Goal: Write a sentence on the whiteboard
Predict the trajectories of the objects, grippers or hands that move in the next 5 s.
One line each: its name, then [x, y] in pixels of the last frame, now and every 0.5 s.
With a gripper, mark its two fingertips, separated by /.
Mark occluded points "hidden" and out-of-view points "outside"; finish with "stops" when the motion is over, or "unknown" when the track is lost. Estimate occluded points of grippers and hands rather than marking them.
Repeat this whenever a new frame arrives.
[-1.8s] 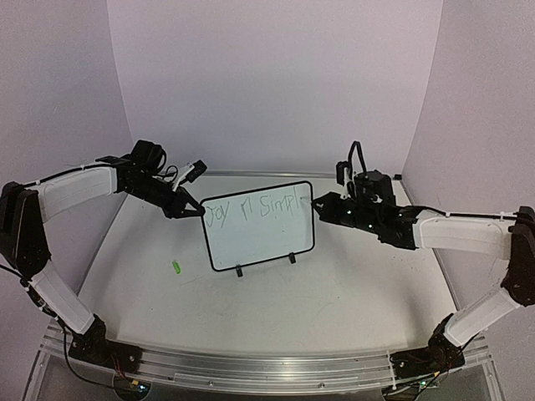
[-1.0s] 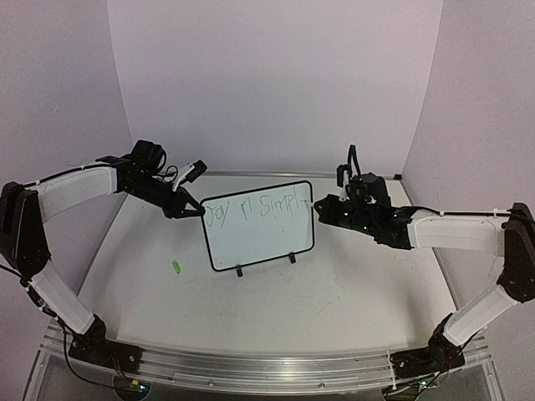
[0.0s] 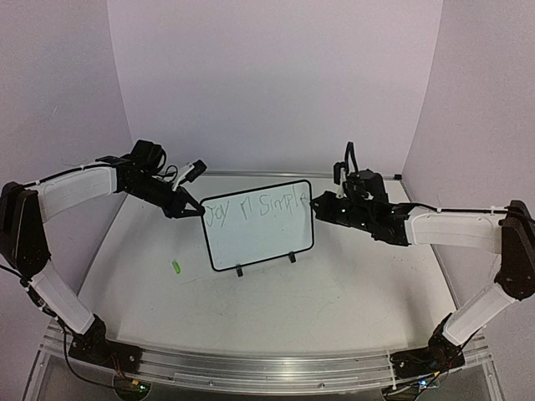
white marker: [313, 204] [316, 211] [318, 212] [326, 209] [319, 209] [275, 226] [245, 238] [231, 242] [231, 242] [233, 241] [237, 237]
right gripper: [310, 205]/[311, 200] [312, 212]/[312, 208] [314, 213]/[315, 209] [321, 209]/[323, 205] [313, 210]/[315, 206] [269, 226]/[269, 222] [239, 239]/[239, 235] [224, 243]/[225, 239] [224, 243]/[224, 239] [226, 241]/[227, 237] [230, 238]/[231, 234]

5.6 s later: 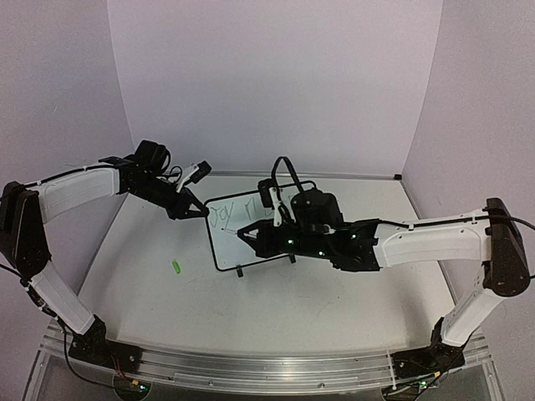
white marker: [244, 235] [242, 235] [255, 224] [264, 218] [265, 218] [261, 221] [257, 225] [256, 225] [255, 225] [245, 233] [239, 240]
right gripper: [237, 235]/[238, 231] [234, 235]/[235, 231] [247, 224]/[249, 220] [257, 217]/[258, 213] [259, 217]/[260, 213] [255, 222]/[256, 217] [250, 226]/[251, 221] [250, 225]/[250, 221] [249, 226]/[250, 221] [239, 234]/[239, 229] [234, 241]/[234, 237]

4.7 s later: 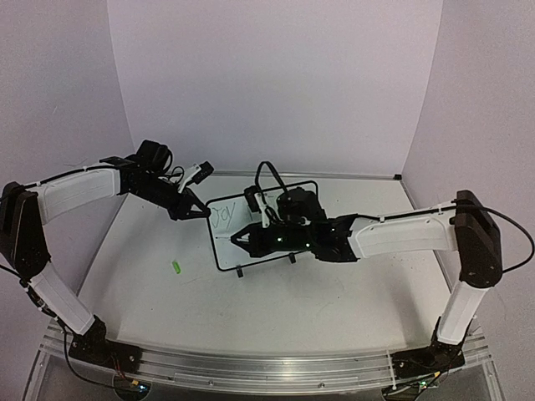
white marker: [237, 240] [242, 240] [243, 240] [241, 245] [241, 249] [244, 245] [245, 243] [245, 253] [243, 260] [247, 249] [250, 243]
right gripper: [231, 241]/[231, 236] [237, 242]/[237, 237] [238, 242]/[239, 238] [237, 246]/[237, 242] [237, 251]/[237, 246] [239, 247]/[239, 243] [241, 245]/[241, 241] [241, 256]/[241, 251] [239, 262]/[239, 258] [243, 250]/[243, 246] [245, 243]/[246, 239]

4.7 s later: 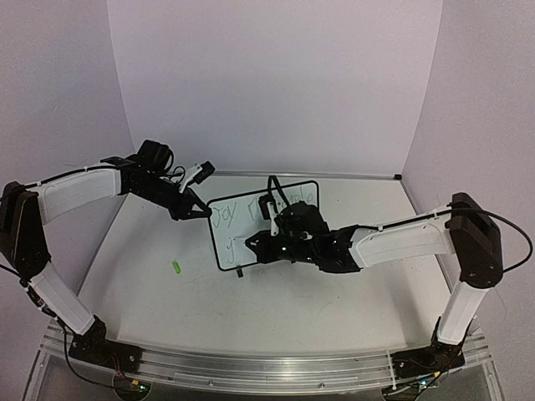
white marker: [250, 243] [250, 242] [247, 246] [250, 248] [249, 243] [249, 238] [248, 232] [249, 233] [250, 241] [254, 246] [260, 246]
right gripper: [245, 244]/[246, 240] [246, 243]/[247, 239] [243, 247]/[243, 243] [246, 250]/[246, 246] [245, 244]/[245, 240] [245, 239]/[245, 234] [244, 233]/[245, 229] [244, 234]/[245, 230] [245, 242]/[246, 238] [249, 247]/[250, 243] [256, 248]/[256, 243]

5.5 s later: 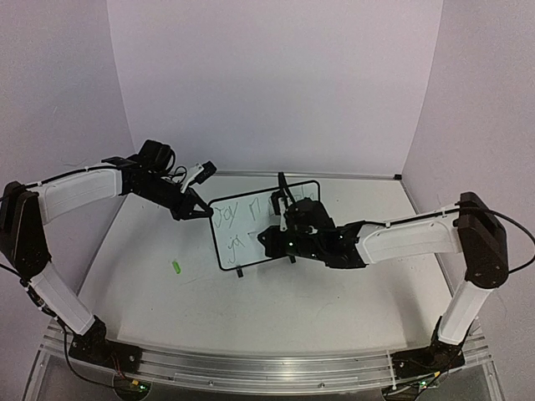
white marker: [262, 238] [259, 244] [257, 256] [265, 237] [268, 234] [267, 240] [269, 242] [271, 246] [268, 246] [274, 244] [277, 244]
right gripper: [257, 239]/[258, 235] [255, 245]/[256, 241] [253, 258]/[253, 254] [261, 238]/[262, 234] [264, 236]/[265, 232] [262, 240]/[263, 236] [265, 243]/[266, 239] [267, 247]/[268, 242] [264, 248]/[264, 244] [269, 246]/[270, 241] [272, 245]/[273, 241]

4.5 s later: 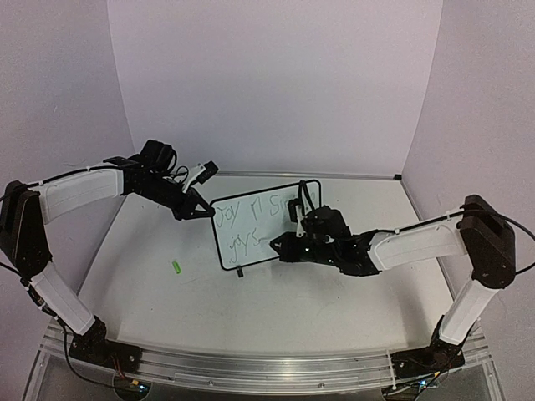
white marker: [274, 244] [277, 244] [278, 245] [280, 239] [284, 228] [294, 211] [313, 192] [330, 194] [331, 199] [330, 202] [326, 207]
green marker cap: [176, 267] [176, 267] [176, 267] [176, 267] [176, 267] [176, 267] [176, 267] [176, 267] [177, 267] [181, 266] [189, 263]
left gripper: [214, 214]/[214, 211] [215, 214]/[215, 211] [215, 214]/[215, 211] [215, 214]/[215, 211] [211, 225]/[213, 219] [204, 219]/[207, 213] [184, 202]/[190, 195] [162, 256]/[175, 247] [164, 267]/[188, 250] [176, 267]/[198, 251] [187, 267]/[208, 251]
right gripper: [269, 246]/[270, 241] [272, 245]/[273, 241] [273, 245]/[274, 241] [275, 240]/[276, 236] [279, 228]/[280, 224] [289, 211]/[290, 207] [307, 192]/[309, 188] [324, 195]/[325, 191] [324, 199]/[326, 195] [324, 202]/[325, 198] [320, 207]/[322, 203]

